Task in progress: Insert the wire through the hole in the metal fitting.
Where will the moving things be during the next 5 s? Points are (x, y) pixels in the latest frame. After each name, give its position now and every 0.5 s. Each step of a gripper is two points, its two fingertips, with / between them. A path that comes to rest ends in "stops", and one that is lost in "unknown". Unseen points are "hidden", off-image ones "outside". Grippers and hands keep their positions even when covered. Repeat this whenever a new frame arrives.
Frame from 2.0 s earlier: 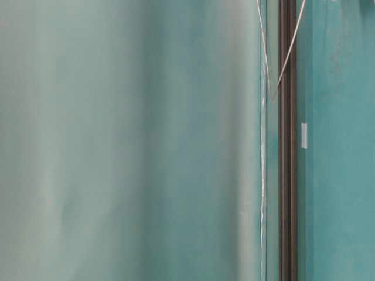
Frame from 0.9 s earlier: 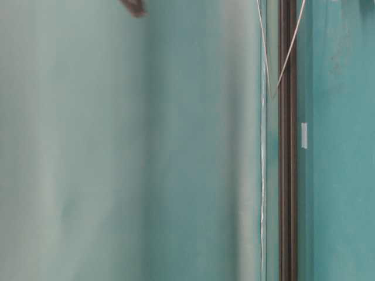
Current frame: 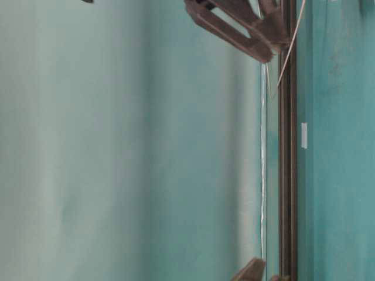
thin white wire: (282, 54) (282, 54) (282, 54) (282, 54) (282, 54) (282, 54) (282, 54) (294, 64) (295, 67) (288, 56) (293, 46)
right gripper: (267, 60)/(285, 48) (312, 56)/(337, 40) (350, 56)/(374, 44) (367, 71)/(374, 61) (374, 73)/(374, 64) (374, 67)/(374, 63) (374, 68)/(374, 65) (342, 66)/(347, 61) (308, 55)/(316, 48) (290, 30)/(299, 24) outside
left gripper: (259, 259)/(284, 277) (313, 242)/(344, 256) (322, 241)/(354, 258) (319, 237)/(352, 254) (319, 237)/(352, 253) (319, 237)/(352, 253) (319, 237)/(352, 253) (319, 237)/(352, 253) (317, 240)/(349, 258) (313, 251)/(340, 272) (330, 253)/(343, 263)

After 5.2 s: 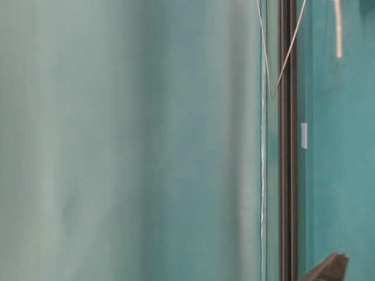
thin white wire: (296, 42) (289, 48) (282, 54) stops

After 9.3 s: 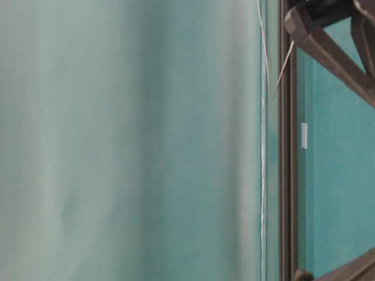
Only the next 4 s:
right gripper: outside outside outside outside (349, 81)/(374, 63) (304, 61)/(329, 45) (258, 41)/(283, 27) (249, 37)/(273, 23) (250, 37)/(274, 23)

